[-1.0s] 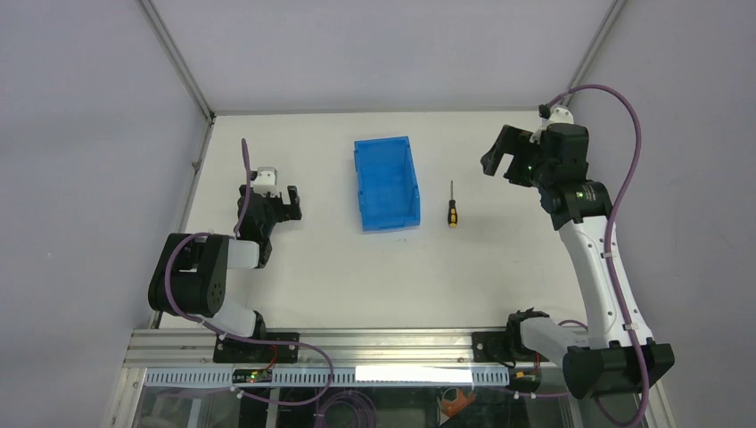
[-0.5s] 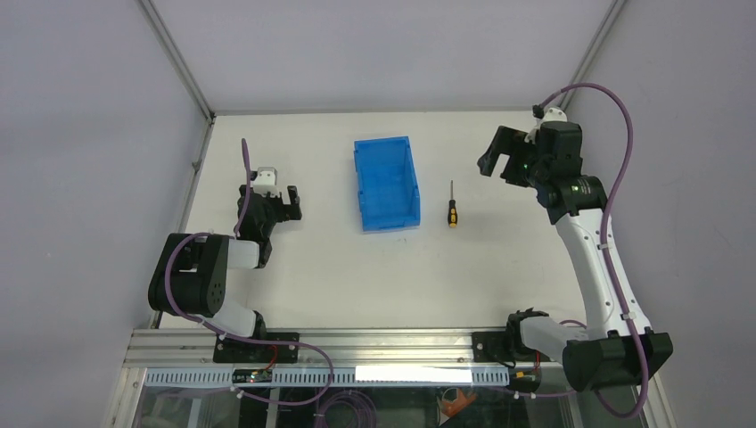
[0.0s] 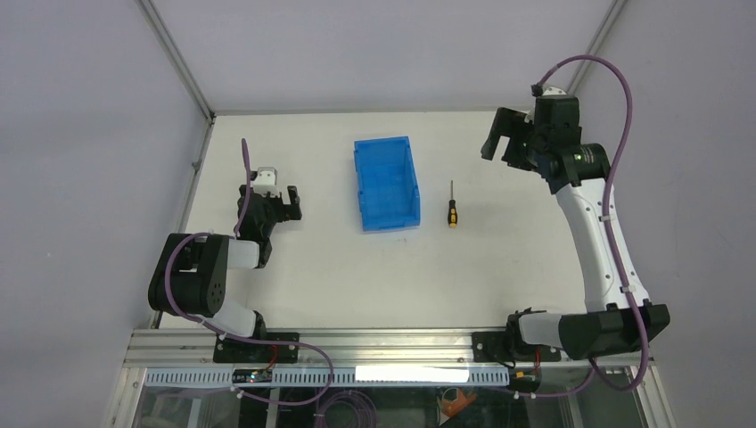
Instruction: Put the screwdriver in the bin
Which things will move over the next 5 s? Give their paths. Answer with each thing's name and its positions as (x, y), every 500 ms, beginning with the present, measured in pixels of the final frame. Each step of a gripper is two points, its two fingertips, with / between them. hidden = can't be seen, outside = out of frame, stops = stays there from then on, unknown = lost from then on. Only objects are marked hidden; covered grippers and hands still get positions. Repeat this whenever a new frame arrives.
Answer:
screwdriver with black and yellow handle: (452, 205) (452, 205) (452, 205) (452, 205) (452, 205) (452, 205) (458, 203) (464, 170) (449, 134) (420, 132) (399, 157)
right gripper: (486, 157)/(509, 164) (470, 153)/(496, 156) (455, 174)/(490, 179) (444, 197)/(476, 200) (445, 209)/(462, 211) (448, 210)/(458, 211) (454, 209)/(463, 209) (461, 176)/(470, 176) (443, 142)/(454, 142) (416, 139)/(425, 138) (395, 160)/(404, 159)

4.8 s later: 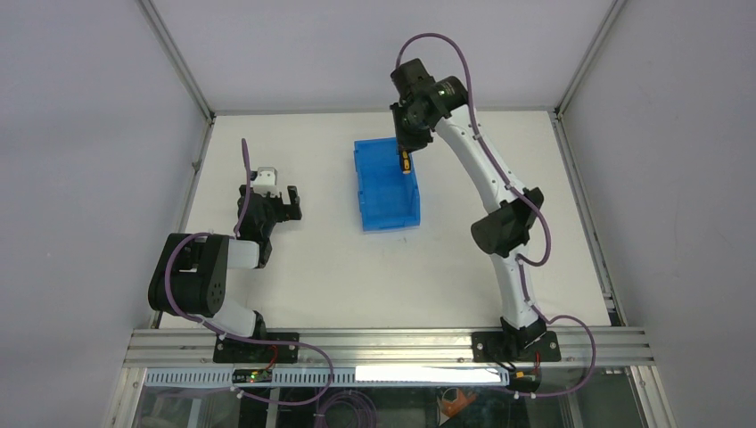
screwdriver with black and yellow handle: (403, 148) (393, 169) (385, 187) (387, 193) stops
right gripper: (399, 151)/(409, 150) (390, 171)/(399, 170) (382, 189)/(391, 188) (383, 196)/(392, 194) (382, 197)/(394, 195) (378, 191)/(397, 189) (380, 173)/(402, 171) (401, 156)/(425, 153) (448, 151)/(471, 152) (465, 163)/(486, 166) (469, 177)/(488, 181)

